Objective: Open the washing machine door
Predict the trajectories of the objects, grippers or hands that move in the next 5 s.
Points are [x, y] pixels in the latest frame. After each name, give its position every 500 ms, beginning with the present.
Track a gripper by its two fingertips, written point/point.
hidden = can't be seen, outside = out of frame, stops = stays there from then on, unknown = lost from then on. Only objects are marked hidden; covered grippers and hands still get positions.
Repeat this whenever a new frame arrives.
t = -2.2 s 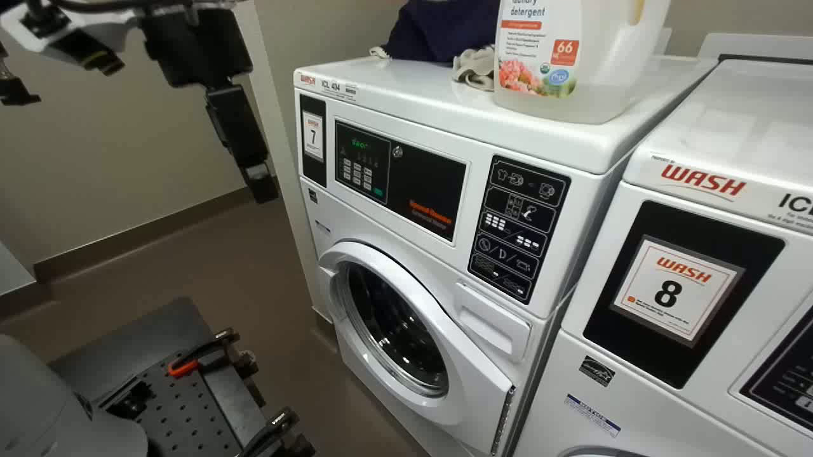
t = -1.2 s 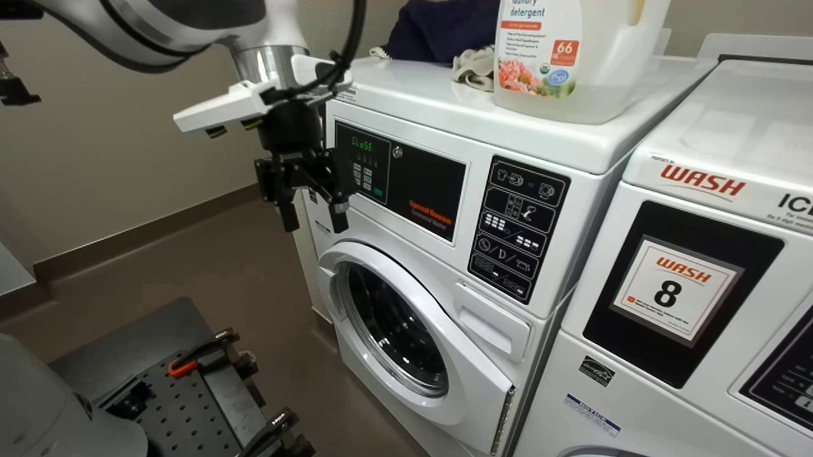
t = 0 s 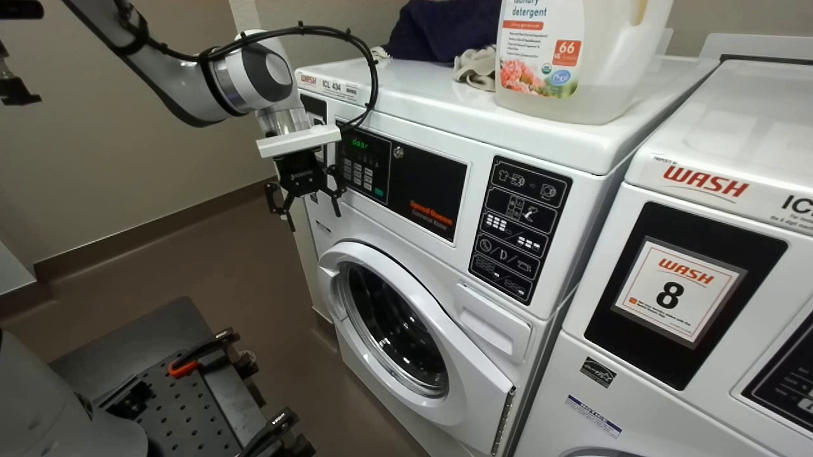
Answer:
gripper: [338, 217]/[297, 230] [321, 241]/[280, 255] [315, 247]/[275, 261] [324, 259]/[286, 276] [326, 255]/[295, 274] [319, 251]/[293, 272] [326, 251]/[305, 272] [330, 241]/[313, 263] [337, 247]/[323, 269] [342, 246]/[328, 269] [346, 244]/[332, 268]

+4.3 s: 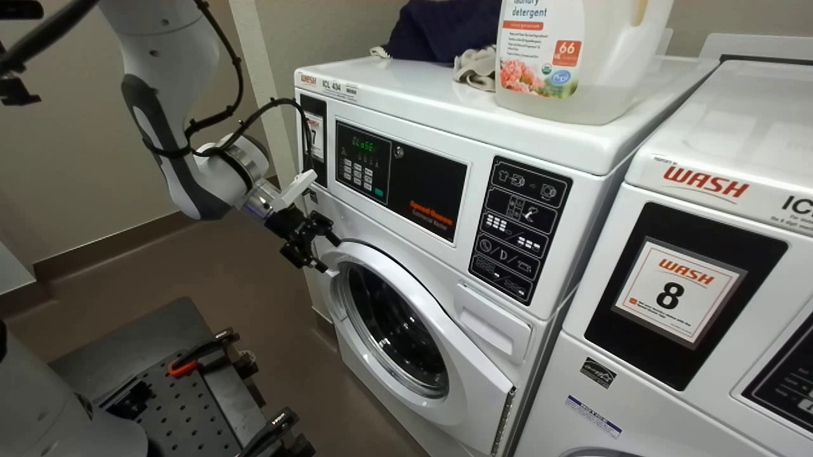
white washing machine door with round window: [405, 344] [405, 344] [405, 344] [404, 345] [398, 349] [392, 353] [386, 358] [382, 361] [376, 365] [369, 373] [366, 377]
gripper: [340, 247]/[326, 270] [345, 244]/[332, 268] [346, 244]/[332, 269] [345, 246]/[329, 271] [335, 259]/[312, 283] [319, 268]/[289, 290] [309, 274]/[276, 292] [293, 288]/[254, 300] [280, 293]/[239, 298] [254, 316]/[211, 312] [248, 321]/[204, 313]

